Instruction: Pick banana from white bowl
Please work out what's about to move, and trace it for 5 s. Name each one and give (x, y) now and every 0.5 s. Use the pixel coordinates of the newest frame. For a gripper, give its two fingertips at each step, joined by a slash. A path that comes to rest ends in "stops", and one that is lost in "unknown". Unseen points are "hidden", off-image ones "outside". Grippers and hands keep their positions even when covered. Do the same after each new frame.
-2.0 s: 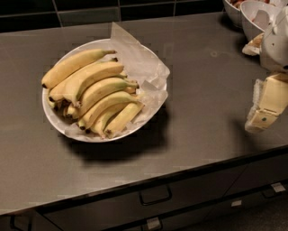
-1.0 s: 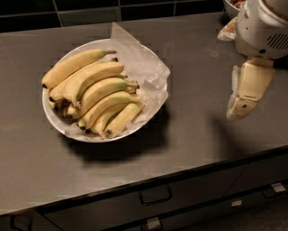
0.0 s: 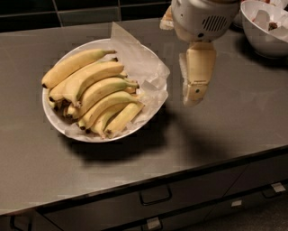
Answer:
robot gripper: (188, 104)/(162, 27) (179, 102)/(152, 26) (158, 98)/(126, 27) (143, 96)/(107, 27) (132, 96)/(96, 32) (120, 96)/(86, 41) (110, 96)/(85, 51) (103, 92)/(84, 61) (99, 93)/(79, 64) (96, 95)/(75, 66) (95, 94)/(74, 67)

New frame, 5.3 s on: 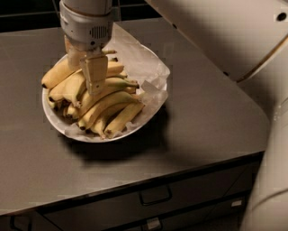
yellow banana: (89, 80) (89, 80) (89, 80) (89, 80) (89, 80) (89, 80) (88, 79) (85, 80) (79, 76) (72, 70) (69, 66)
robot gripper: (94, 94)/(74, 67) (95, 94)/(76, 69) (92, 93)/(74, 70) (93, 93)/(74, 70) (93, 95)/(74, 71) (92, 94)/(74, 71) (91, 88)/(76, 72) (87, 87)/(75, 72) (80, 81)/(71, 68) (73, 73)/(65, 61) (70, 68)/(63, 56)

